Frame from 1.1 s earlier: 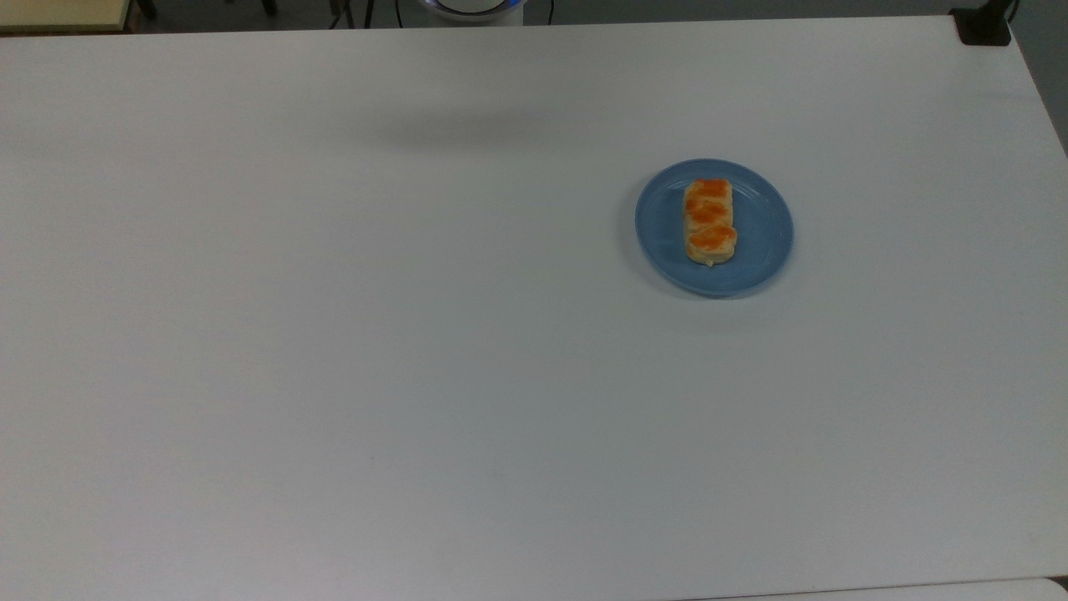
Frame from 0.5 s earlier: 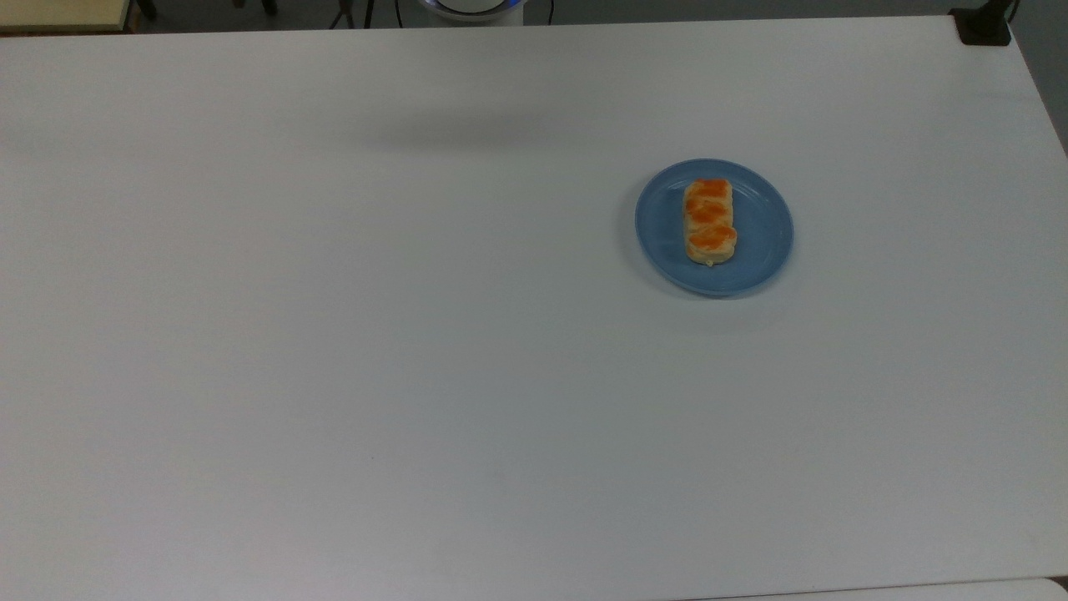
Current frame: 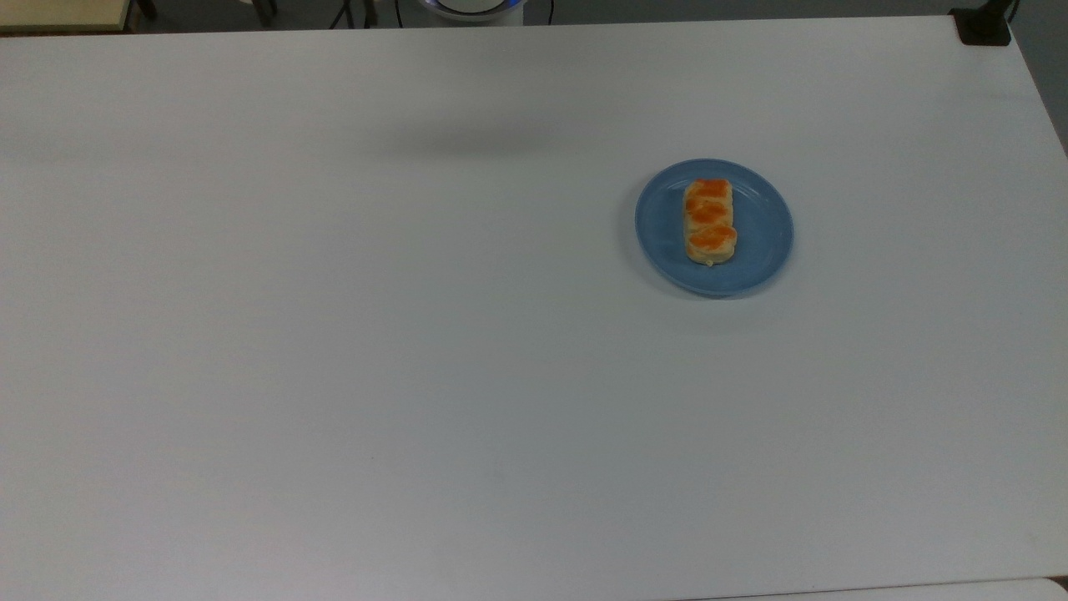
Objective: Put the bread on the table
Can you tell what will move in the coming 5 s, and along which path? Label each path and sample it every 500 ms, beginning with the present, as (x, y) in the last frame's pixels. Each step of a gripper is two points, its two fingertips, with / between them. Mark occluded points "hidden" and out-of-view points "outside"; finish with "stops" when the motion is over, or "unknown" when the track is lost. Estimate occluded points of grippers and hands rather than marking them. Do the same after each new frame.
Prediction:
golden bread roll: (709, 222) (709, 222) (709, 222) (709, 222) (709, 223) (707, 226) (689, 218) (598, 177) (375, 154) (242, 164) (196, 188)
gripper: (272, 7)/(371, 1) (389, 52)/(481, 34) (576, 103)/(661, 95) (679, 158)/(755, 149) (701, 185)/(773, 180) (698, 210)/(749, 207) (723, 212)/(734, 212) (619, 152)/(629, 153) (368, 142)/(378, 142) (227, 159)/(236, 159) (190, 197)/(199, 198)

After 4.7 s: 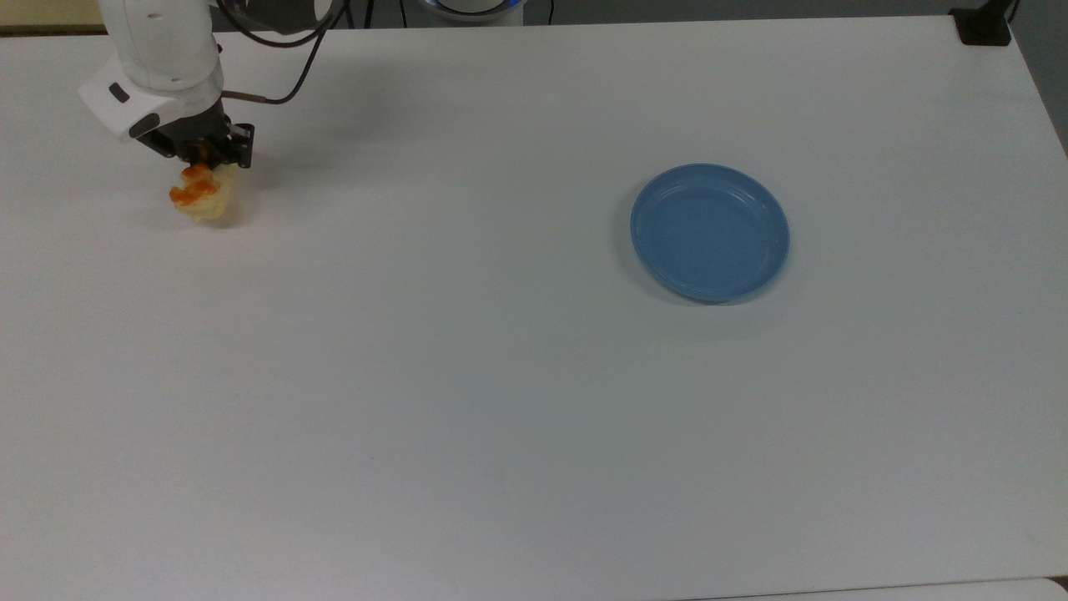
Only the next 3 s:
golden bread roll: (205, 179) (188, 196) (177, 192) stops
gripper: (207, 179)/(216, 179) (185, 202)/(199, 203) (115, 173)/(188, 185) (113, 90)/(196, 108) outside/(289, 11) outside/(349, 13) (248, 2)/(346, 15)

